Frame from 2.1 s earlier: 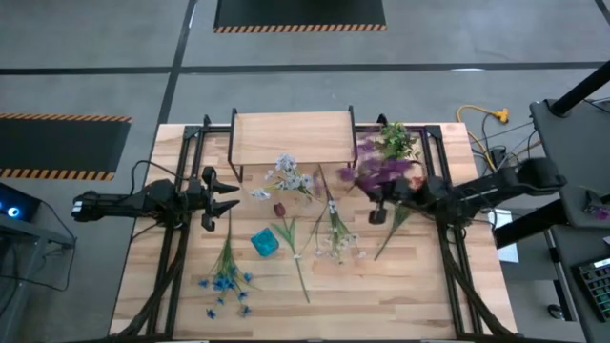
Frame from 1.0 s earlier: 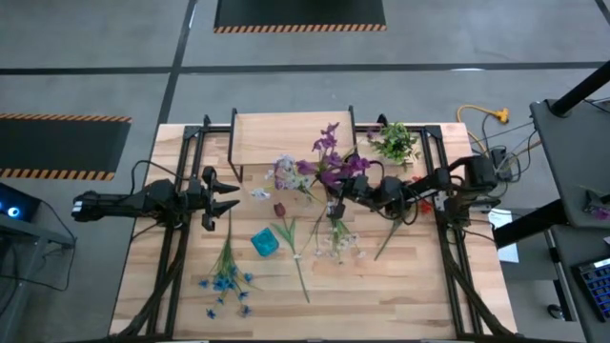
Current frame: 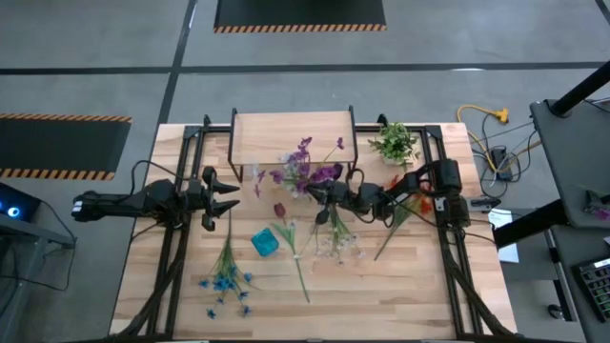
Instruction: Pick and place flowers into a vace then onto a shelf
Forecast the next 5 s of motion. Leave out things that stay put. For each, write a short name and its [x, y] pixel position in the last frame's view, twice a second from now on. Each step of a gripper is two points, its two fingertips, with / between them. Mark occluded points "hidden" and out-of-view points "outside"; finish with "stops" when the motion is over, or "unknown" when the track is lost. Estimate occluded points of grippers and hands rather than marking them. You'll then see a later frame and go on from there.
robot's right gripper: [302, 184]/[302, 184] [301, 187]/[301, 187] [301, 188]/[302, 185] [301, 192]/[304, 181] [317, 192]/[321, 177] [338, 194]/[342, 183] [358, 201]/[366, 194] [372, 209]/[383, 204] [389, 225]/[401, 222] [393, 230]/[405, 229] [389, 227]/[402, 228]

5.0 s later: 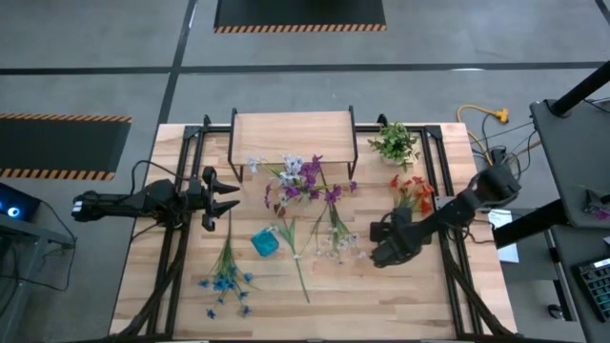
orange flower bunch: [405, 206] [405, 206] [397, 201] [389, 196] [382, 192] [381, 181] [386, 159] [386, 160] [381, 171] [372, 188] [357, 202]
robot's right gripper: [389, 227]/[402, 228] [390, 228]/[398, 228] [399, 233]/[399, 233] [403, 231]/[403, 231] [397, 218]/[397, 218] [400, 211]/[400, 211] [397, 188]/[397, 188] [388, 184]/[388, 184] [386, 193]/[386, 193] [370, 190]/[370, 190] [341, 208]/[341, 208]

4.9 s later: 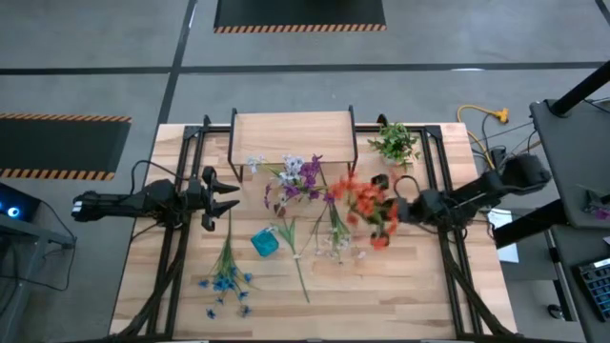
purple flower bunch: [307, 186] [307, 186] [307, 184] [306, 177] stops
orange flower bunch: [365, 202] [325, 203] [299, 199] [298, 186] [293, 188] [289, 190] [289, 189] [290, 188] [291, 183] [295, 187] [295, 188]
robot's right gripper: [349, 207]/[349, 207] [316, 208]/[316, 208] [306, 194]/[306, 194] [304, 183]/[304, 183] [300, 187]/[300, 187] [297, 193]/[297, 193] [300, 192]/[300, 192] [302, 193]/[302, 193] [302, 192]/[304, 187] [309, 201]/[312, 190] [324, 202]/[326, 190]

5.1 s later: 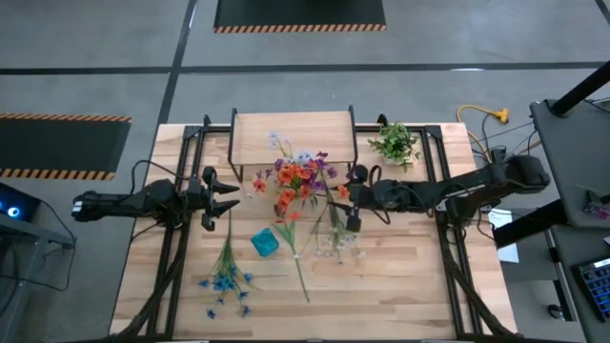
robot's left gripper: [239, 190]/[240, 201] [239, 190]/[240, 201] [239, 190]/[240, 201] [236, 189]/[236, 201] [245, 195]/[243, 207] [240, 201]/[239, 212] [236, 217]/[234, 227] [228, 227]/[223, 236] [229, 236]/[222, 245] [233, 242]/[225, 250] [239, 248]/[231, 256]
robot's right gripper: [328, 202]/[330, 190] [350, 205]/[351, 194] [365, 204]/[366, 195] [369, 198]/[370, 190] stops

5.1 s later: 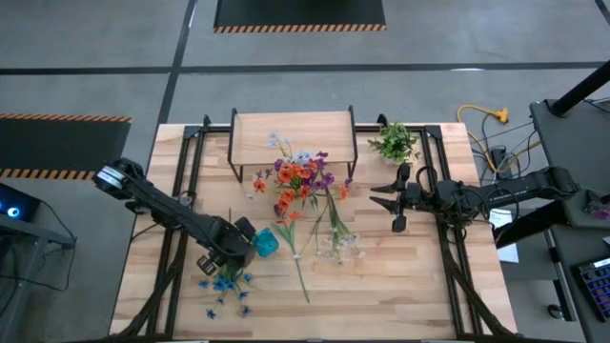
bright blue flower bunch: [226, 272] [227, 273] [229, 274] [238, 274] [253, 276] [261, 270] [262, 249] [242, 238] [237, 236] stops
robot's left gripper: [240, 250]/[232, 258] [236, 251]/[227, 258] [237, 253]/[228, 259] [237, 257]/[232, 261] [242, 269]/[242, 269] [253, 264]/[253, 264] [261, 238]/[261, 238] [255, 231]/[255, 231] [254, 234]/[254, 234] stops

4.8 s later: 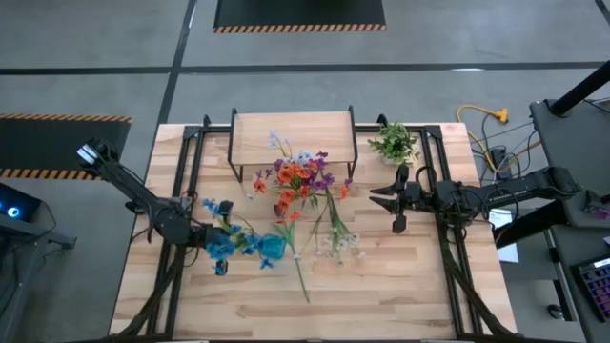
bright blue flower bunch: [234, 238] [237, 235] [241, 234] [247, 237] [252, 240] [255, 243] [255, 245] stops
robot's left gripper: [256, 240]/[256, 240] [259, 233]/[259, 233] [259, 235]/[259, 235] [262, 239]/[262, 239] [264, 240]/[264, 240] [267, 242]/[267, 242] [266, 236]/[265, 244] [258, 230]/[256, 240] [245, 222]/[243, 232] [234, 227]/[233, 236] [229, 226]/[227, 235]
robot's right gripper: [369, 197]/[369, 192] [369, 197]/[369, 192] [369, 197]/[369, 193] [369, 197]/[369, 193] [369, 197]/[369, 193] [369, 198]/[369, 193] [369, 197]/[369, 193] [369, 198]/[369, 194] [369, 198]/[369, 194] [368, 198]/[369, 193] [363, 208]/[363, 198]

